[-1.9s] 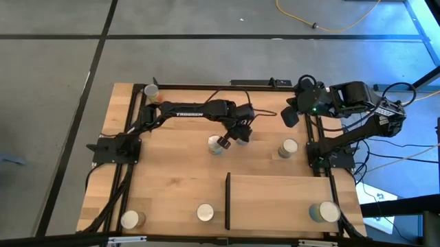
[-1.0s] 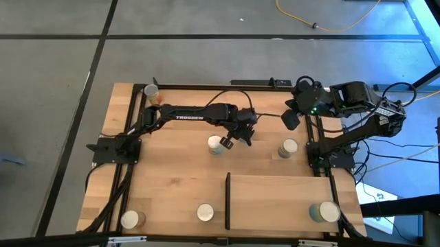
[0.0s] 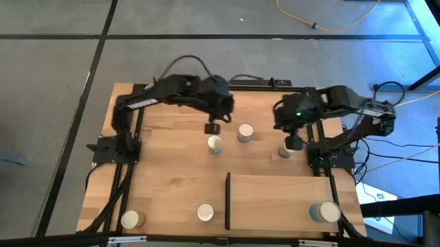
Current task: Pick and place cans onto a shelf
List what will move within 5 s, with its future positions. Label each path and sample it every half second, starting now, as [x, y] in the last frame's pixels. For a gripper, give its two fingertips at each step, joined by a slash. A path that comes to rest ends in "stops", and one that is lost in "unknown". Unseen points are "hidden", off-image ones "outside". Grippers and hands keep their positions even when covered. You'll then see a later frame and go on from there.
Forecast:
blue and green can: [245, 133] [245, 133] hidden hidden [245, 133] [245, 133] [245, 133] hidden hidden hidden [239, 123]
robot's left gripper: [230, 112]/[230, 114] [205, 104]/[204, 107] [197, 104]/[197, 106] stops
robot's right gripper: [274, 129]/[274, 128] [255, 137]/[254, 132] [245, 142]/[245, 137] [242, 138]/[243, 134] [240, 137]/[242, 133] [240, 135]/[242, 132] [241, 135]/[243, 132] [246, 138]/[248, 134] [243, 133]/[243, 132] [243, 130]/[243, 130] [244, 123]/[244, 123]

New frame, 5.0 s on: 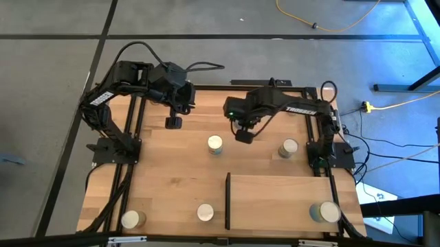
blue and green can: [239, 123] [240, 135] [260, 144] [288, 167] [308, 182] [313, 185] [314, 185] [315, 186] stops
robot's left gripper: [195, 105]/[195, 107] [195, 105]/[195, 108] [196, 104]/[196, 107] [202, 102]/[202, 104] [205, 100]/[206, 102] stops
robot's right gripper: [244, 123]/[244, 123] [244, 138]/[244, 138] [266, 148]/[266, 148] [298, 168]/[298, 168] [314, 185]/[314, 185] [322, 190]/[322, 190] [323, 192]/[323, 190] [328, 195]/[327, 193] [328, 195]/[328, 193] [328, 196]/[328, 194] [334, 200]/[333, 196]

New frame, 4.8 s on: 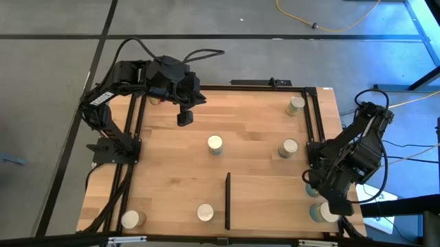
light blue can: [215, 145] [215, 145] [215, 145] [215, 145] [215, 145] [215, 145] [215, 145] hidden [229, 135] [240, 130] [254, 144]
robot's left gripper: [206, 99]/[206, 102] [204, 101]/[204, 103] [194, 114]/[193, 116] [207, 134]/[206, 136] [213, 148]/[212, 150] [215, 150]/[214, 151] [216, 149]/[216, 150] [216, 150]/[216, 151] [222, 143]/[222, 143] [235, 130]/[235, 130] [256, 142]/[256, 142]
robot's right gripper: [331, 198]/[330, 195] [332, 196]/[331, 193] [308, 171]/[307, 167] [299, 150]/[299, 147] [297, 149]/[297, 146] [287, 139]/[288, 136] [286, 137]/[287, 134] [286, 138]/[287, 135] [286, 138]/[287, 135] [287, 135]/[288, 131] [291, 129]/[292, 126]

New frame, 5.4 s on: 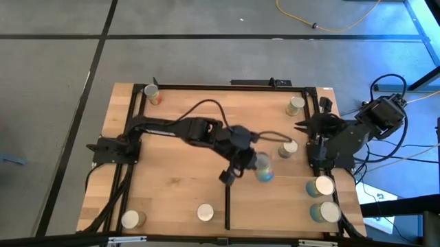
light blue can: [263, 167] [249, 187] [244, 187] [244, 184] stops
robot's left gripper: [256, 169]/[256, 169] [242, 189]/[242, 189] [237, 190]/[237, 190] [240, 190]/[240, 190] [242, 186]/[240, 189] [222, 182]/[220, 185] [188, 192]/[188, 196] [183, 156]/[184, 159] [159, 113]/[162, 114] [162, 94]/[164, 94] [157, 93]/[159, 93]
robot's right gripper: [295, 128]/[295, 125] [295, 128]/[296, 124] [296, 129]/[296, 126] [296, 133]/[296, 130] [296, 134]/[297, 130] [297, 136]/[297, 133] [295, 138]/[295, 134] [293, 138]/[294, 135] [292, 131]/[293, 128] [292, 129]/[293, 126] [289, 119]/[290, 116]

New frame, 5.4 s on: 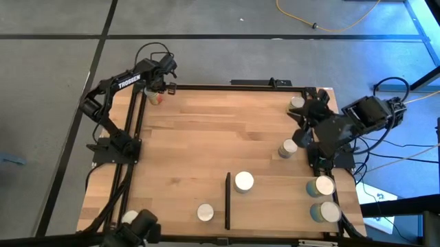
red and yellow can: [153, 95] [153, 95] [153, 95] [153, 95] [153, 94] [153, 93] [161, 89] [187, 88] [209, 106] [222, 143] [236, 180]
robot's left gripper: [156, 90]/[158, 91] [155, 89]/[157, 90] [156, 89]/[159, 89] [157, 88]/[159, 89] [158, 91]/[160, 91] [157, 91]/[157, 91] [166, 87]/[166, 87] [187, 88]/[187, 88] [204, 109]/[204, 109] [214, 149]/[214, 149] [226, 183]/[225, 183]

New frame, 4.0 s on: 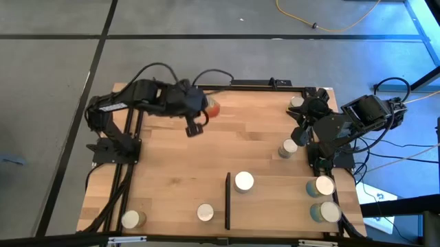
red and yellow can: [209, 106] [222, 143] [236, 180] [241, 208] [243, 210] [239, 209] [240, 210] [242, 212] [244, 214] [248, 219] [248, 219]
robot's left gripper: [204, 109]/[204, 109] [214, 149]/[214, 149] [226, 183]/[225, 183] [229, 209]/[229, 209] [232, 211]/[232, 211] [230, 211]/[230, 211] [230, 211]/[230, 211] [231, 212]/[230, 214] [233, 210]/[232, 213] [236, 208]/[235, 211] [223, 176]/[223, 176]
robot's right gripper: [287, 112]/[288, 110] [287, 112]/[288, 110] [287, 112]/[289, 110] [287, 112]/[289, 110] [289, 112]/[291, 109] [289, 113]/[291, 111] [289, 115]/[290, 112] [289, 115]/[290, 112] [289, 115]/[290, 112] [286, 125]/[287, 122] [283, 191]/[281, 187]

